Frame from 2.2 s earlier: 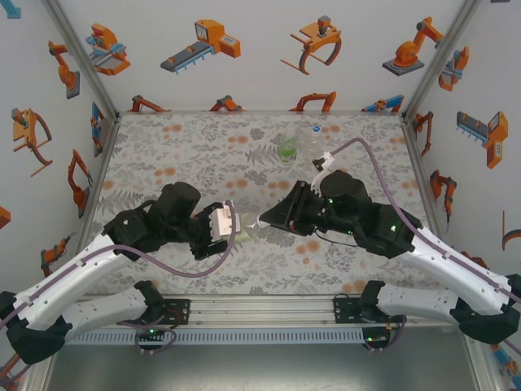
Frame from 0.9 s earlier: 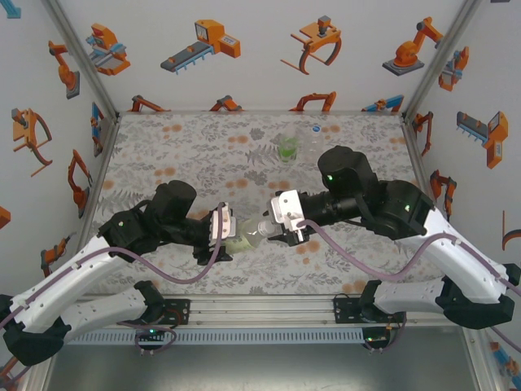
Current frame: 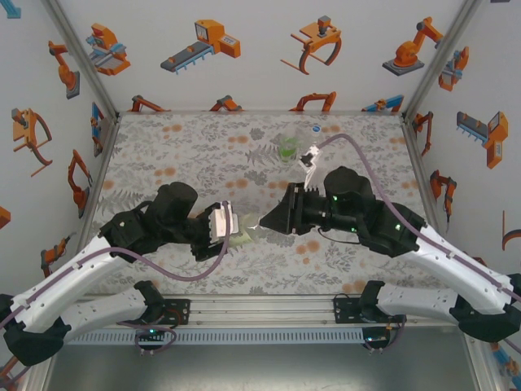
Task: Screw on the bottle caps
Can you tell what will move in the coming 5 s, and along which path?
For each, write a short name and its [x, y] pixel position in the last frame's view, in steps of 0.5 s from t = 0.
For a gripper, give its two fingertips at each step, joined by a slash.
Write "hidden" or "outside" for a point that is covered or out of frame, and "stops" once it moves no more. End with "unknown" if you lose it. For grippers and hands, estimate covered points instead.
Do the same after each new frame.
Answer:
clear bottle with pale yellow-green label: [239, 229] [243, 226] [243, 232] [243, 237] [243, 240] [242, 234] [243, 229] [246, 231] [248, 238] [246, 237] [243, 234]
white bottle cap: [264, 222] [268, 218] [268, 224] [268, 229] [269, 233] [269, 228] [270, 222] [273, 223] [275, 231] [274, 229] [270, 226]
robot's left gripper: [236, 226]/[237, 247] [237, 222]/[239, 244] [242, 228]/[242, 250] [242, 236]/[240, 258] [241, 238]/[239, 260] [236, 233]/[236, 255] [232, 227]/[234, 248] [241, 228]/[241, 250] [243, 235]/[241, 257] [243, 235]/[241, 257] [237, 234]/[237, 256]
robot's right gripper: [264, 203]/[271, 203] [269, 193]/[279, 201] [268, 209]/[274, 189] [269, 244]/[264, 224] [267, 243]/[263, 226] [262, 220]/[265, 209] [279, 205]/[283, 212] [272, 205]/[282, 196] [274, 241]/[271, 216] [272, 241]/[269, 224] [264, 220]/[268, 210]

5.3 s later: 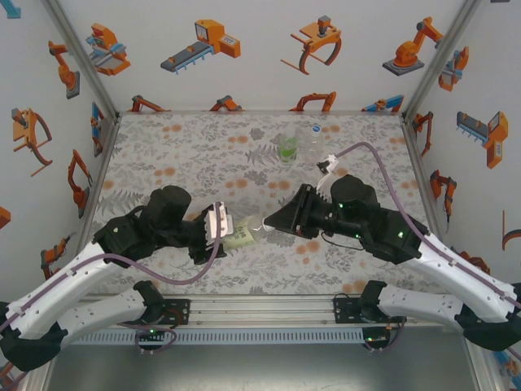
clear bottle with pale yellow-green label: [242, 232] [243, 228] [246, 237] [246, 240] [246, 243] [244, 237] [243, 230] [245, 228] [259, 212] [290, 175] [300, 158]
white bottle cap: [269, 224] [269, 220] [274, 230] [273, 232] [273, 235] [271, 228] [269, 220] [269, 215] [277, 196] [298, 156] [304, 138]
robot's left gripper: [234, 229]/[236, 250] [236, 225]/[238, 247] [243, 233]/[242, 255] [243, 238]/[240, 260] [243, 238]/[240, 261] [242, 238]/[240, 260] [238, 226]/[240, 247] [236, 212]/[242, 245] [229, 205]/[238, 242] [216, 209]/[230, 242] [213, 208]/[230, 239]
robot's right gripper: [272, 204]/[278, 208] [269, 192]/[280, 198] [269, 228]/[270, 206] [271, 241]/[267, 221] [270, 240]/[267, 222] [269, 236]/[267, 222] [272, 199]/[279, 201] [273, 196]/[279, 202] [275, 176]/[284, 177] [299, 135]/[309, 135] [300, 123]/[310, 123]

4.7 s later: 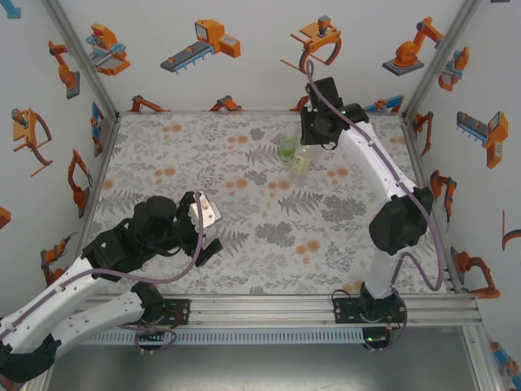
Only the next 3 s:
robot's left gripper: [214, 209]/[230, 240] [211, 206]/[229, 236] [187, 199]/[213, 219] [158, 205]/[187, 211] [153, 190]/[180, 190] [155, 184]/[181, 184] [154, 184]/[180, 184]
robot's right gripper: [302, 127]/[311, 127] [296, 123]/[313, 121] [313, 127]/[346, 125] [348, 204]/[377, 204] [356, 189]/[384, 193] [351, 184]/[377, 187] [351, 182]/[377, 185]

